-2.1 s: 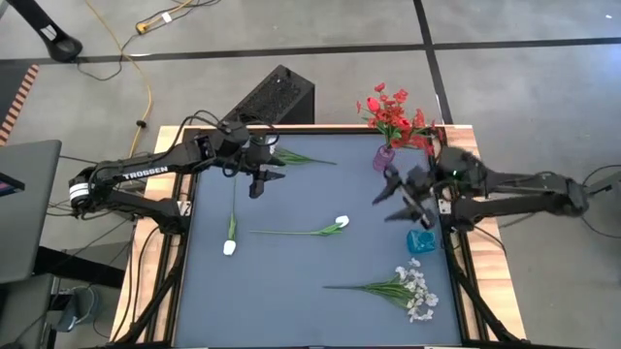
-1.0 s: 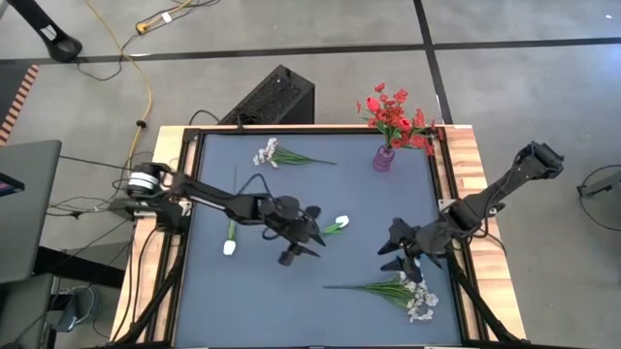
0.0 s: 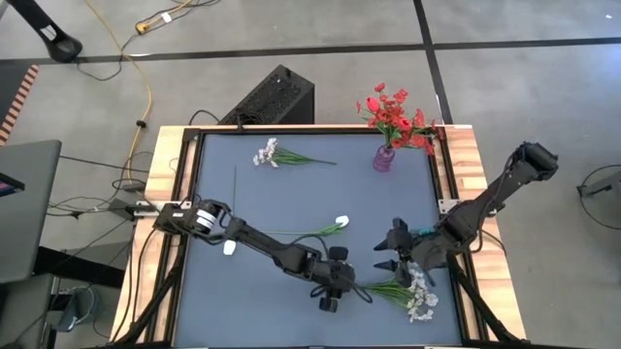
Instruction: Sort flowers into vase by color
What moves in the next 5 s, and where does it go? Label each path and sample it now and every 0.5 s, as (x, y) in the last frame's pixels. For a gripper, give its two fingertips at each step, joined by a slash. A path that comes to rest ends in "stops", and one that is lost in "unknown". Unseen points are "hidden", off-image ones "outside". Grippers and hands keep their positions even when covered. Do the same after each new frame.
large white flower bunch: (394, 290) (388, 305) (376, 305) (368, 292) (373, 248) (388, 238) (397, 235) (405, 227) (414, 219) (422, 210) (428, 200)
robot's left gripper: (350, 281)/(348, 290) (342, 284)/(342, 285) (333, 276)/(333, 276) (312, 258)/(312, 258) (320, 245)/(320, 245) (344, 242)/(344, 242) (346, 238)/(346, 238) (347, 237)/(347, 237) (344, 229)/(342, 240) (338, 225)/(337, 237) (336, 225)/(335, 238)
robot's right gripper: (374, 266)/(374, 250) (376, 269)/(376, 253) (386, 273)/(382, 254) (387, 267)/(384, 248) (359, 253)/(360, 232) (355, 256)/(354, 233) (351, 249)/(350, 226) (350, 241)/(350, 230) (359, 229)/(359, 228) (400, 228)/(400, 227) (416, 225)/(416, 223)

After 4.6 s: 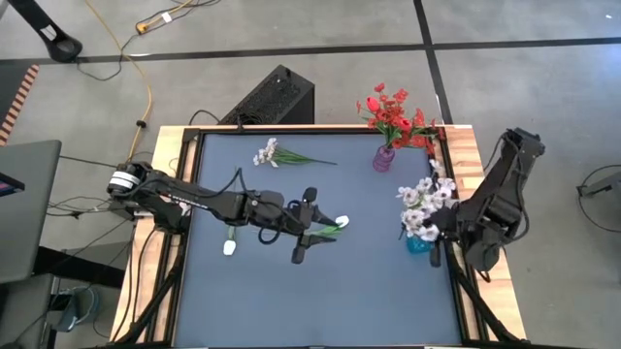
large white flower bunch: (424, 208) (430, 198) (429, 194) (423, 203) (416, 213) (424, 208) stops
white tulip: (310, 229) (310, 229) (310, 229) (310, 229) (310, 229) (310, 229) (310, 229) (310, 229) (310, 229) (313, 223) (322, 241)
robot's left gripper: (338, 226)/(336, 239) (337, 223)/(336, 236) (337, 222)/(336, 234) (337, 219)/(337, 231) (339, 219)/(338, 232) (330, 227)/(328, 239) (307, 229)/(306, 240) (301, 226)/(302, 235) (304, 230)/(304, 237) (308, 228)/(308, 228) (313, 238)/(313, 238)
robot's right gripper: (402, 227)/(402, 225) (418, 224)/(418, 222) (423, 218)/(423, 217) (422, 227)/(422, 224) (427, 238)/(428, 228) (443, 253)/(442, 241) (446, 289)/(436, 276) (427, 307)/(419, 291) (426, 322)/(415, 305) (412, 316)/(402, 298) (402, 318)/(394, 300)

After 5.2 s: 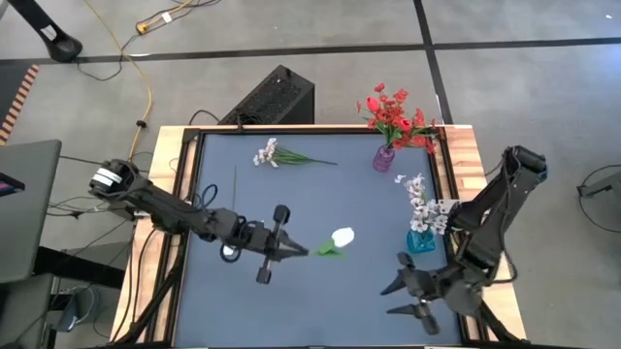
white tulip: (326, 248) (346, 269) (367, 290) (374, 286) (382, 282) (395, 272) (416, 252) (437, 231) (450, 215) (449, 204) (442, 208)
robot's left gripper: (309, 253)/(309, 253) (335, 286)/(335, 286) (346, 295)/(346, 295) (349, 288)/(349, 288) (352, 282)/(352, 282) (352, 281)/(351, 286) (353, 272)/(352, 277) (354, 267)/(353, 272) stops
robot's right gripper: (388, 313)/(382, 295) (355, 316)/(350, 299) (348, 306)/(344, 293) (339, 293)/(337, 280) (338, 281)/(337, 278) (369, 292)/(369, 291) (406, 275)/(406, 274) (430, 261)/(430, 260) (432, 234)/(432, 233) (434, 222)/(434, 221) (430, 227)/(430, 225)

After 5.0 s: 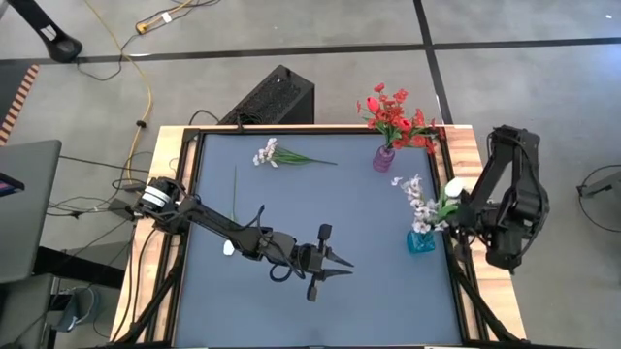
white tulip: (442, 208) (420, 222) stops
small white flower bunch: (287, 155) (287, 155) (287, 155) (287, 155) (287, 155) (287, 155) (287, 155) (287, 155) (283, 167) (280, 207) (285, 249)
robot's left gripper: (353, 267)/(352, 272) (353, 268)/(352, 272) (325, 258)/(324, 262) (267, 211)/(268, 215) (241, 193)/(243, 195) (246, 179)/(248, 181) (293, 156)/(296, 167) (304, 153)/(303, 164) (293, 165)/(293, 166) (293, 208)/(293, 208) (314, 262)/(314, 262)
robot's right gripper: (430, 227)/(430, 225) (431, 234)/(432, 227) (443, 256)/(443, 247) (431, 290)/(431, 281) (415, 319)/(414, 308) (407, 318)/(407, 308) (395, 314)/(396, 304) (391, 320)/(391, 309) (392, 320)/(392, 310) (377, 316)/(376, 305) (364, 311)/(361, 301)

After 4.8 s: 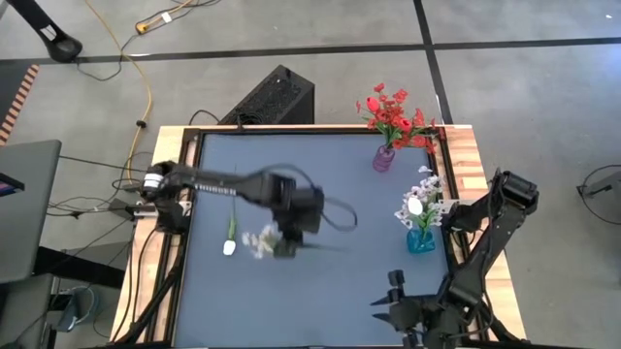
small white flower bunch: (283, 243) (286, 257) (289, 272) (294, 289) (300, 310) (307, 331) (327, 323) (306, 277) (304, 260) (311, 255) (331, 257)
robot's left gripper: (300, 245)/(300, 245) (312, 272)/(312, 272) (313, 275)/(313, 275) (314, 273)/(314, 273) (313, 273)/(314, 277) (333, 267)/(329, 278) (344, 279)/(339, 288) (346, 270)/(343, 281) (341, 258)/(339, 269) (342, 261)/(342, 261) (359, 277)/(359, 277)
robot's right gripper: (374, 316)/(372, 305) (348, 299)/(345, 291) (344, 269)/(342, 261) (346, 263)/(344, 257) (347, 265)/(346, 264) (360, 303)/(360, 301) (363, 313)/(363, 312) (342, 269)/(342, 268) (345, 263)/(345, 262) (345, 275)/(346, 258) (382, 300)/(380, 278)

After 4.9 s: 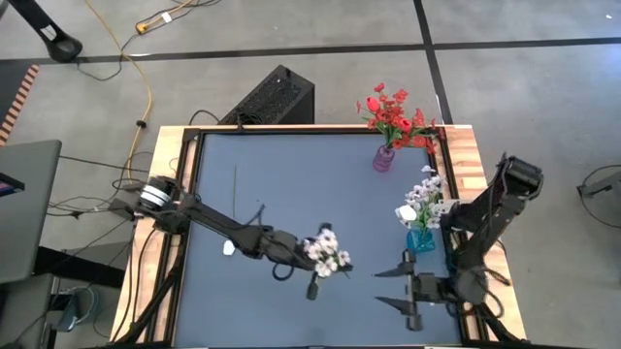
small white flower bunch: (328, 255) (345, 267) (362, 279) (382, 286) (409, 287) (428, 280) (435, 268) (430, 259) (424, 256) (420, 259) (417, 261)
robot's left gripper: (351, 268)/(351, 268) (383, 302)/(383, 302) (388, 298)/(388, 298) (389, 287)/(388, 291) (371, 268)/(368, 281) (363, 257)/(360, 270) (364, 251)/(363, 264) (366, 248)/(364, 261) (366, 250)/(364, 263) (366, 250)/(364, 263) (361, 250)/(359, 262)
robot's right gripper: (373, 295)/(373, 273) (390, 309)/(386, 288) (374, 301)/(372, 283) (372, 291)/(372, 289) (398, 290)/(398, 288) (416, 265)/(415, 263) (426, 251)/(426, 250) (425, 243)/(425, 242) (426, 245)/(426, 240) (427, 244)/(428, 233) (438, 267)/(439, 256)

